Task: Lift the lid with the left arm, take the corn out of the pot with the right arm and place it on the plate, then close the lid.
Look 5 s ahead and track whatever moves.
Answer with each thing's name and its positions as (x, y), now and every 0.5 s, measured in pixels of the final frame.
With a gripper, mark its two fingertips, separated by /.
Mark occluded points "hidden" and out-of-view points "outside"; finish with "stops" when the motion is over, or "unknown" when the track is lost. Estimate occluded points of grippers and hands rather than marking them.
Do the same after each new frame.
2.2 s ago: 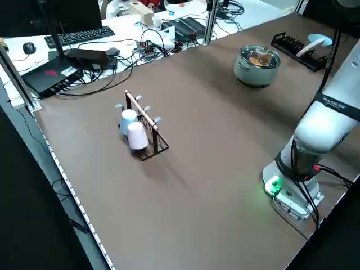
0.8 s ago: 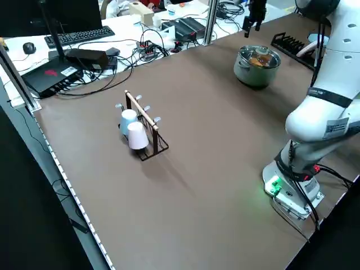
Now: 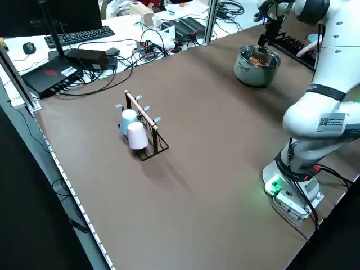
glass pot lid: (260, 56) (260, 56) (260, 56) (260, 56) (257, 55) (238, 43) (219, 32) (210, 36) (204, 41) (203, 44) (203, 47)
left gripper: (259, 49)/(268, 45) (260, 50)/(267, 47) (260, 51)/(265, 48) (260, 52)/(264, 49) (258, 51)/(261, 48) (238, 38)/(242, 36) (219, 25)/(223, 24) (208, 31)/(214, 29) (201, 35)/(208, 33) (200, 38)/(208, 36) (200, 41)/(208, 39)

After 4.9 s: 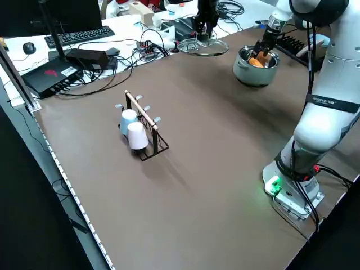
glass pot lid: (203, 47) (203, 47) (203, 47) (204, 47) (213, 45) (222, 43) (232, 44) (243, 45) (254, 46) (256, 47) (258, 49)
orange corn cob: (256, 63) (256, 63) (256, 63) (256, 62) (264, 40) (271, 18) hidden hidden hidden hidden hidden
left gripper: (200, 40)/(208, 39) (200, 41)/(208, 40) (200, 42)/(208, 40) (201, 41)/(208, 40) (210, 39)/(217, 37) (220, 37)/(226, 35) (231, 38)/(237, 36) (242, 40)/(247, 38) (253, 42)/(258, 39) (255, 44)/(260, 41) (258, 45)/(262, 43)
right gripper: (252, 58)/(264, 56) (251, 63)/(262, 61) (252, 65)/(260, 62) (254, 64)/(259, 61) (261, 42)/(267, 38) (268, 19)/(275, 16) outside outside outside outside outside

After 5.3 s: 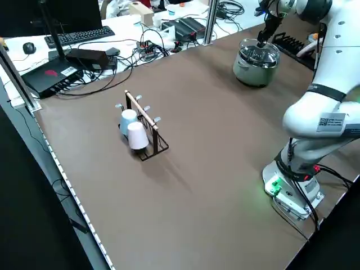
left gripper: (259, 47)/(263, 44) (260, 48)/(263, 45) (260, 49)/(264, 47) (260, 50)/(264, 48) (260, 51)/(264, 48) (260, 51)/(266, 48) (251, 42)/(259, 37) (236, 29)/(247, 25) (221, 23)/(235, 19) (206, 17)/(223, 14) (204, 14)/(222, 10)
right gripper: (318, 40)/(323, 37) (318, 41)/(324, 37) (318, 41)/(325, 36) (318, 40)/(326, 35) (319, 36)/(328, 31) (321, 28)/(331, 23) outside outside outside outside outside

